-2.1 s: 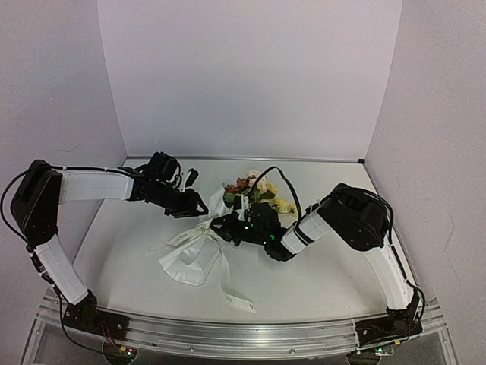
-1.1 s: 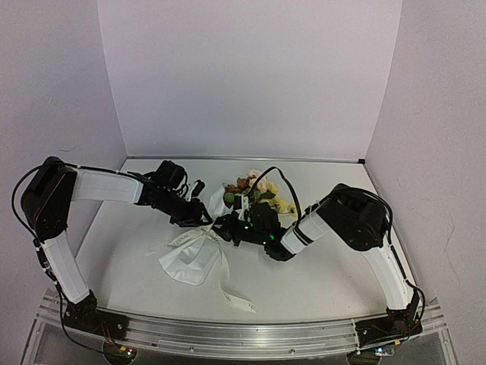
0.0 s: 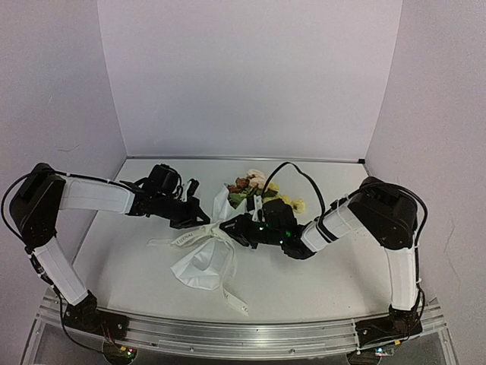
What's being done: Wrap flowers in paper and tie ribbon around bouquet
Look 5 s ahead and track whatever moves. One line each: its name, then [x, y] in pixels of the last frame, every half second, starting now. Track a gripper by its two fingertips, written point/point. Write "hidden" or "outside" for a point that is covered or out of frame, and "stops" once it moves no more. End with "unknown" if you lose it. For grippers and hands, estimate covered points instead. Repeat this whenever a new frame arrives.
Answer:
flower bouquet in white paper: [233, 225] [240, 227] [240, 227] [240, 227] [240, 227] [240, 227] [241, 227] [244, 228] [245, 228] stops
cream printed ribbon: [211, 252] [222, 259] [226, 262] [228, 263] [229, 263] [229, 262] [229, 260] [235, 259] stops
left gripper: [210, 221]/[209, 223] [229, 231]/[226, 233] [237, 227]/[236, 230] [245, 225]/[243, 228] [244, 223]/[243, 227] [240, 221]/[238, 224] [233, 218]/[232, 221] [226, 220]/[225, 223] [222, 222]/[221, 225] [219, 225]/[218, 228] [218, 229]/[217, 231]
right gripper: [221, 224]/[219, 227] [226, 227]/[228, 233] [226, 240]/[224, 244] [224, 240]/[222, 245] [220, 238]/[218, 242] [221, 239]/[220, 243] [232, 241]/[232, 245] [238, 244]/[237, 248] [244, 244]/[244, 248] [252, 243]/[252, 247] [255, 243]/[255, 247]

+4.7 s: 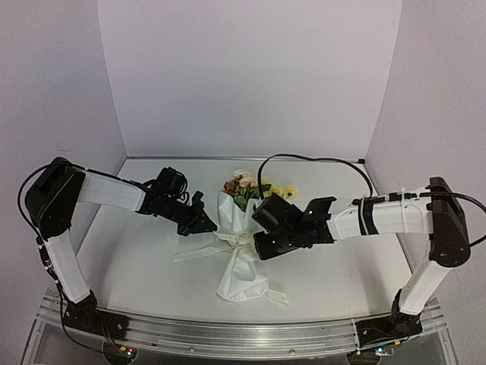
left gripper: [217, 227]/[216, 230] [219, 230]/[217, 233] [218, 231]/[216, 234] [214, 231]/[212, 233] [211, 231]/[210, 233] [211, 232]/[210, 234] [211, 232]/[210, 234] [211, 231]/[210, 234] [211, 231]/[210, 233] [208, 230]/[207, 233] [201, 230]/[200, 233]
right gripper: [255, 243]/[255, 246] [255, 244]/[255, 247] [257, 243]/[257, 247] [262, 240]/[263, 244] [274, 238]/[274, 243] [282, 245]/[280, 250] [278, 252]/[275, 257] [273, 246]/[270, 251] [267, 240]/[265, 245] [273, 249]/[272, 253] [280, 255]/[280, 258]

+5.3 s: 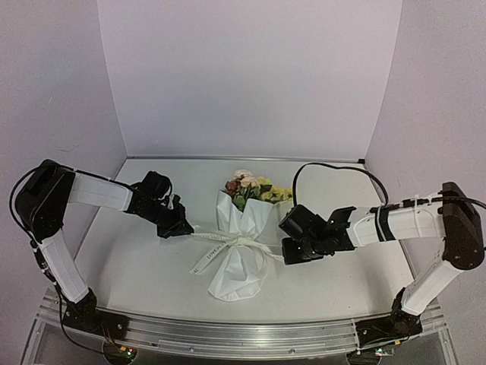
cream printed ribbon: [234, 247] [236, 247] [239, 250] [239, 253] [238, 252] [238, 250] [243, 251] [250, 254] [239, 252] [238, 251] [237, 249]
left gripper: [194, 230]/[193, 233] [183, 230]/[182, 233] [188, 230]/[187, 233] [197, 240]/[195, 243] [193, 242]/[191, 245] [193, 244]/[192, 247] [202, 246]/[201, 249] [213, 249]/[212, 251] [204, 236]/[202, 238] [203, 234]/[202, 236] [203, 232]/[201, 235]
right gripper: [285, 256]/[286, 259] [287, 252]/[288, 256] [266, 240]/[267, 247] [214, 243]/[214, 249] [215, 238]/[215, 243] [216, 236]/[216, 240] [222, 236]/[222, 240] [234, 239]/[234, 243] [212, 246]/[211, 251] [237, 255]/[237, 260] [263, 265]/[263, 270]

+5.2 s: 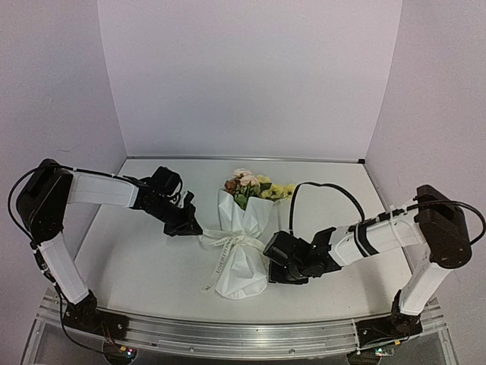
left gripper: [203, 231]/[201, 234] [201, 230]/[200, 233] [200, 229]/[198, 232] [187, 236]/[185, 238] [178, 235]/[176, 238] [170, 234]/[169, 237] [167, 234]/[165, 237] [166, 234]/[163, 237] [165, 234]/[163, 237] [167, 231]/[162, 236] [182, 234]/[172, 241]
right gripper: [271, 268]/[271, 273] [270, 257]/[270, 261] [275, 233]/[275, 237] [286, 236]/[286, 239] [287, 240]/[287, 243] [289, 242]/[289, 245] [293, 242]/[293, 245] [296, 242]/[296, 245] [298, 243]/[298, 246] [297, 252]/[298, 256] [296, 266]/[297, 271]

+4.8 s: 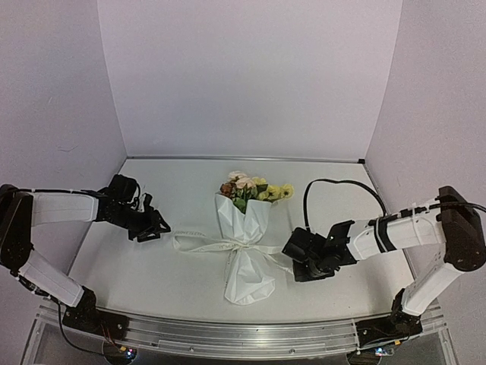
flower bouquet in white paper: [248, 231] [248, 231] [248, 231] [246, 231] [241, 231] [237, 230] stops
cream printed ribbon: [234, 249] [238, 250] [240, 252] [240, 254] [234, 257] [226, 257] stops
left gripper: [171, 229]/[161, 237] [204, 245]/[196, 250] [228, 255]/[222, 258] [229, 254]/[227, 257] [220, 251]/[219, 254] [215, 250]/[213, 253] stops
right gripper: [295, 268]/[296, 273] [298, 262]/[298, 267] [300, 261]/[300, 266] [297, 274]/[297, 279] [290, 279]/[288, 285] [278, 255]/[277, 261] [250, 252]/[248, 258] [245, 249]/[244, 254] [248, 246]/[246, 251] [255, 247]/[253, 251] [260, 254]/[259, 260]

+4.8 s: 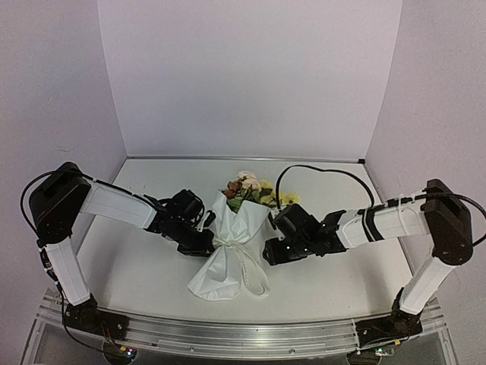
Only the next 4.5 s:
left gripper: [215, 250]/[213, 253] [215, 250]/[213, 253] [215, 250]/[213, 253] [214, 250]/[212, 254] [207, 253]/[205, 256] [200, 255]/[198, 258] [199, 255]/[197, 258] [198, 256]/[197, 259] [195, 256]/[194, 259] [196, 254]/[191, 258]
right gripper: [264, 251]/[263, 256] [253, 259]/[253, 266] [250, 255]/[250, 260] [253, 253]/[254, 257] [262, 249]/[262, 253] [270, 246]/[270, 249] [282, 246]/[282, 249] [292, 246]/[292, 249] stops

